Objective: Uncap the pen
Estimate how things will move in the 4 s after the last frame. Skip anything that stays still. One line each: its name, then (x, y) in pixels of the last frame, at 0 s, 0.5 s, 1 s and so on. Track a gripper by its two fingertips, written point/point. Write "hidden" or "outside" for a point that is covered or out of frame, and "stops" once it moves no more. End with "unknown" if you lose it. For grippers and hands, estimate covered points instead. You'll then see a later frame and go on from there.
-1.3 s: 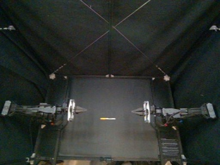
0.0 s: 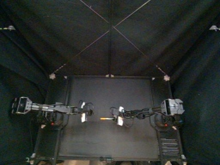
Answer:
orange pen cap: (103, 119) (103, 118) (103, 118) (101, 116) (99, 115) (99, 114) (99, 113) (98, 113) (96, 113)
white pen body: (110, 119) (110, 119) (109, 118) (108, 117) (106, 115) (106, 115) (106, 114) (106, 113) (108, 113)
robot's left gripper: (95, 113)/(95, 113) (96, 111)/(96, 117) (97, 110)/(96, 118) (100, 110)/(99, 118) (101, 111)/(100, 118) (100, 110)/(100, 118) (100, 111)/(99, 115) (99, 112)/(99, 115) (96, 112)/(96, 115)
robot's right gripper: (115, 123)/(115, 116) (115, 123)/(116, 117) (115, 122)/(116, 119) (113, 120)/(113, 118) (112, 118)/(112, 116) (111, 117)/(111, 116) (111, 117)/(111, 116) (113, 117)/(113, 116) (115, 116)/(115, 114)

